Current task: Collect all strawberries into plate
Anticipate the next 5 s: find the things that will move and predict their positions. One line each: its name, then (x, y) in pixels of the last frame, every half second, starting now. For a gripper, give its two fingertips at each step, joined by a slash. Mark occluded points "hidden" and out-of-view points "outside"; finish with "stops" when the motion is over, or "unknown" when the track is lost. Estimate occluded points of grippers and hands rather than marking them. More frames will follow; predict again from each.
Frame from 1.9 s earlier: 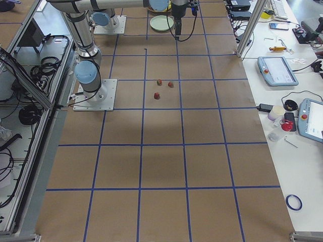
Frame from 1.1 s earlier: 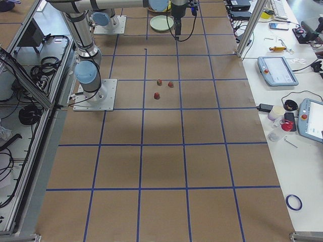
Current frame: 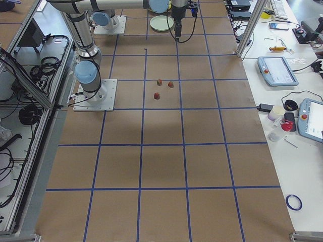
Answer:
red strawberry: (171, 84) (171, 84) (171, 84) (171, 84) (171, 84) (171, 84) (171, 84) (173, 77) (177, 65) (175, 53) (172, 45)
robot's right gripper: (176, 31)/(177, 41) (176, 39)/(177, 48) (179, 58)/(179, 68) (174, 71)/(175, 80) (173, 76)/(173, 85) (171, 78)/(172, 87) (169, 80)/(170, 88) (171, 82)/(172, 86) (178, 67)/(178, 70) (174, 49)/(173, 52) (170, 43)/(170, 46)

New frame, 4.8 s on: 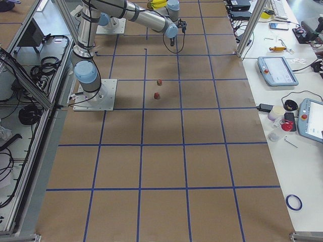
red strawberry with green top: (159, 82) (159, 82) (159, 82) (159, 82) (159, 82) (159, 82) (159, 82) (164, 66) (166, 54) (162, 51) (160, 49)
robot's right gripper: (172, 43)/(172, 46) (168, 43)/(168, 48) (168, 44)/(168, 52) (168, 56)/(168, 64) (162, 72)/(163, 81) (159, 77)/(160, 85) (159, 80)/(160, 83) (166, 65)/(167, 69) (165, 49)/(165, 52) (160, 46)/(161, 49) (160, 44)/(160, 52)

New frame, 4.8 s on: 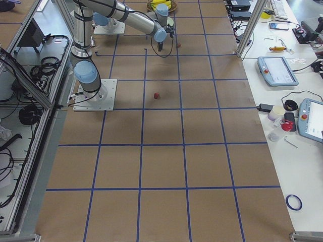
red strawberry: (157, 96) (157, 96) (157, 96) (157, 96) (157, 96) (157, 96) (157, 96) (158, 95) (164, 80) (167, 68) (167, 61)
robot's right gripper: (159, 44)/(160, 51) (163, 48)/(164, 57) (164, 57)/(166, 66) (163, 73)/(165, 83) (157, 85)/(160, 95) (154, 89)/(157, 98) (154, 92)/(157, 99) (156, 94)/(157, 98) (164, 83)/(164, 86) (168, 59)/(168, 63) (166, 49)/(166, 53)

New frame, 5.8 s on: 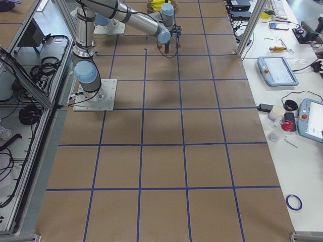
robot's left gripper: outside/(167, 3) outside/(167, 4) outside/(167, 4) outside/(168, 6) (172, 13)/(173, 20) (176, 27)/(178, 34) (181, 38)/(182, 45) (178, 44)/(179, 49) (177, 43)/(177, 47) stops
robot's right gripper: (167, 44)/(167, 52) (170, 42)/(170, 52) (175, 32)/(176, 43) (178, 29)/(178, 39) (183, 31)/(183, 41) stops

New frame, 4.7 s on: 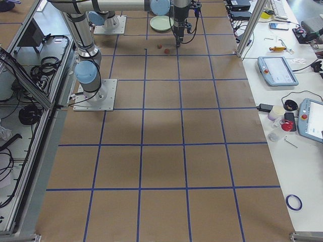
red strawberry: (178, 45) (174, 37) (170, 28) (164, 23) (158, 22) (153, 23) stops
red strawberry with green top: (159, 46) (159, 46) (159, 46) (159, 46) (159, 46) (159, 46) (159, 46) (159, 46) (160, 46) (160, 46) (161, 39)
robot's left gripper: (177, 44)/(177, 48) (178, 41)/(178, 44) (172, 28)/(172, 31) (163, 21)/(163, 23) (160, 22)/(159, 24) (167, 20)/(166, 27) (164, 32)/(165, 39) (160, 40)/(161, 47) (159, 43)/(160, 49) (159, 46)/(160, 48) (163, 39)/(163, 42)

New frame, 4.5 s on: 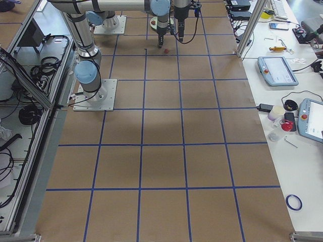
red strawberry with green top: (160, 46) (161, 39) (161, 32) (162, 24) (163, 25) (164, 26) (165, 27) hidden hidden hidden hidden
robot's left gripper: (159, 45)/(160, 48) (163, 38)/(163, 41) (163, 28)/(163, 30) (162, 24)/(162, 26) (164, 22)/(163, 28) (170, 28)/(171, 34) (172, 38)/(175, 45) (168, 46)/(171, 53) (166, 48)/(168, 54) (167, 51)/(167, 53) (168, 44)/(169, 47)

